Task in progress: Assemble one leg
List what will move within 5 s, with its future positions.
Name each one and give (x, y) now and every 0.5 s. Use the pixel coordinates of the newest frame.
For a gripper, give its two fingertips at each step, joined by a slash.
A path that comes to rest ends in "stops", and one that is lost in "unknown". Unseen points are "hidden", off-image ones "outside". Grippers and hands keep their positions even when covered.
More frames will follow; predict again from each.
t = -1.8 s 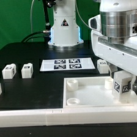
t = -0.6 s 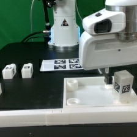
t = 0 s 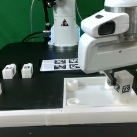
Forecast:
gripper: (113, 85)/(136, 80) (118, 84)/(130, 81) (115, 83)/(128, 83) (113, 82)/(125, 85) (116, 80)/(122, 86) (119, 80)/(123, 86) (112, 78)/(131, 88) (110, 81)/outside (109, 83)/outside (115, 83)/(128, 83) (114, 83)/(128, 83)

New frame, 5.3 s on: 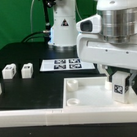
gripper: (115, 82)/(127, 85) (117, 81)/(125, 86) (120, 81)/(124, 87) (116, 78)/(131, 89) (110, 81)/(136, 87) (108, 84)/outside (115, 85)/(128, 84) (115, 84)/(128, 84) (115, 83)/(126, 86) (116, 83)/(123, 87) (119, 82)/(123, 88)

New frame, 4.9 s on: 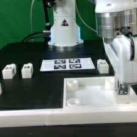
gripper: (120, 82)/(123, 88) (116, 80)/(127, 91) (109, 82)/(134, 89) (108, 85)/(136, 85) (113, 85)/(130, 85) (115, 85)/(128, 85) (115, 84)/(126, 87) (118, 83)/(124, 88) (122, 83)/(122, 88) (121, 79)/(125, 92) (115, 81)/(136, 90)

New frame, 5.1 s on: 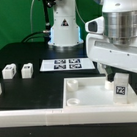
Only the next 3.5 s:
gripper: (113, 82)/(136, 89) (109, 85)/outside (111, 86)/(134, 87) (115, 86)/(128, 87) (116, 85)/(127, 88) (119, 84)/(125, 89) (122, 84)/(121, 90) (122, 82)/(121, 92)

